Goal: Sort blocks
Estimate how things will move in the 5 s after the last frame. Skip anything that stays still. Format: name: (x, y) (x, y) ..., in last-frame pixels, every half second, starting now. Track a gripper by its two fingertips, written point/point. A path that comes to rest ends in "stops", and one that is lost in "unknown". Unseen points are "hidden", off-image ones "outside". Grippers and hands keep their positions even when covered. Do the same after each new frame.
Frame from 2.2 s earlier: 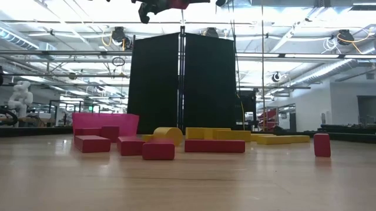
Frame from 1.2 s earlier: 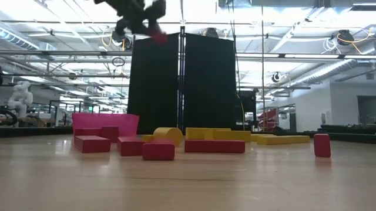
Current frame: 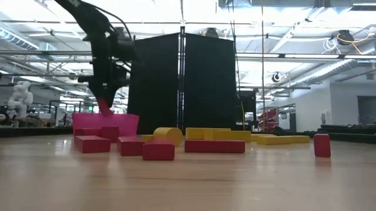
red wooden block: (105, 108) (104, 118) hidden hidden hidden hidden hidden hidden hidden hidden hidden
short red block: (322, 145) (322, 145) (322, 145) (322, 145) (322, 145) (321, 145) (317, 145) (314, 144) (288, 128) hidden hidden
robot's left gripper: (103, 105)/(109, 106) (102, 113)/(110, 115) (119, 83)/(129, 82) (139, 33)/(141, 21) (140, 26)/(139, 12) (139, 26)/(139, 11) (139, 27)/(139, 12) (139, 27)/(139, 12) (139, 27)/(140, 13) (150, 17)/(153, 3) outside
robot's right gripper: outside outside outside outside (299, 59)/(280, 72) (330, 131)/(298, 131) (345, 156)/(314, 152) (332, 152)/(305, 148) (316, 150)/(311, 149) (204, 25)/(203, 26) outside

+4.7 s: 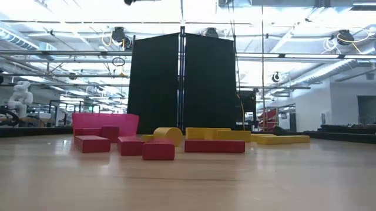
short red block: hidden hidden hidden hidden hidden hidden (169, 1) (130, 58) hidden hidden hidden
robot's left gripper: outside outside outside outside outside outside outside (129, 56)/(131, 55) (109, 101)/(112, 100) (105, 123)/(108, 123) (113, 106)/(126, 104)

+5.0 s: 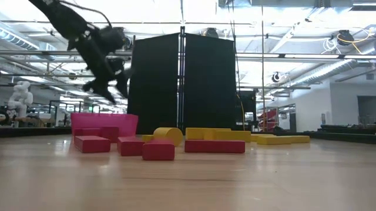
long red block: (215, 146) (215, 146) (215, 146) (216, 145) (216, 143) (216, 141) (216, 138) hidden hidden hidden hidden
robot's left gripper: (115, 104)/(128, 101) (134, 41)/(141, 27) (125, 22)/(130, 6) (123, 25)/(129, 9) (123, 25)/(129, 9) (123, 27)/(129, 11) (123, 26)/(129, 11) (129, 13)/outside outside outside outside
robot's right gripper: outside (243, 44)/(232, 61) (215, 97)/(204, 110) (205, 114)/(198, 117) (218, 154)/(211, 151) (244, 160)/(236, 156) (237, 153)/(235, 152) (161, 15)/(163, 16) outside outside outside

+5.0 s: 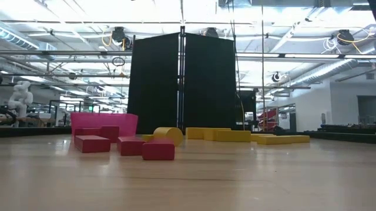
long red block: hidden hidden hidden hidden (128, 49) (115, 88) hidden hidden hidden hidden hidden
long red block: (159, 149) (159, 149) (159, 149) (159, 149) (159, 149) (159, 149) (159, 149) (159, 149) (159, 149) (159, 149) (149, 150)
robot's left gripper: outside outside outside outside (132, 45)/(134, 44) (118, 93)/(121, 93) (106, 118)/(109, 118) (108, 117)/(115, 117) (126, 64)/(134, 55) (112, 15)/(117, 2) (112, 16)/(117, 3)
robot's right gripper: outside outside outside outside outside outside outside outside outside/(191, 10) (172, 135)/(195, 140) (151, 125)/(180, 134)

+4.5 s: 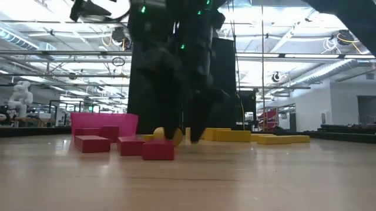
long red block: (159, 149) (149, 150) (140, 150) (131, 150) (131, 150) (155, 150) (195, 149) (205, 148) (181, 145) (195, 146) (177, 133)
long red block: (131, 146) (124, 146) (118, 146) (111, 146) stops
long red block: (92, 144) (89, 144) (86, 145) stops
robot's left gripper: (112, 15)/(117, 2) (112, 16)/(117, 3) (112, 17)/(117, 4) (109, 23)/(114, 11) (109, 23)/(114, 11) (107, 25)/(113, 13) stops
robot's right gripper: (172, 135)/(195, 140) (151, 125)/(180, 134) (129, 60)/(144, 77) (136, 76)/(136, 92) (136, 101)/(132, 109) (128, 112)/(118, 112) (143, 147)/(134, 142) (217, 145)/(201, 145) (185, 95)/(160, 98) (205, 151)/(179, 147) (191, 148)/(183, 145)

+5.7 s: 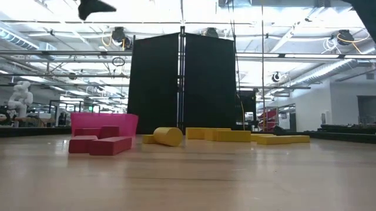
robot's left gripper: (115, 12)/outside outside outside outside outside outside outside outside outside outside (129, 0)/outside

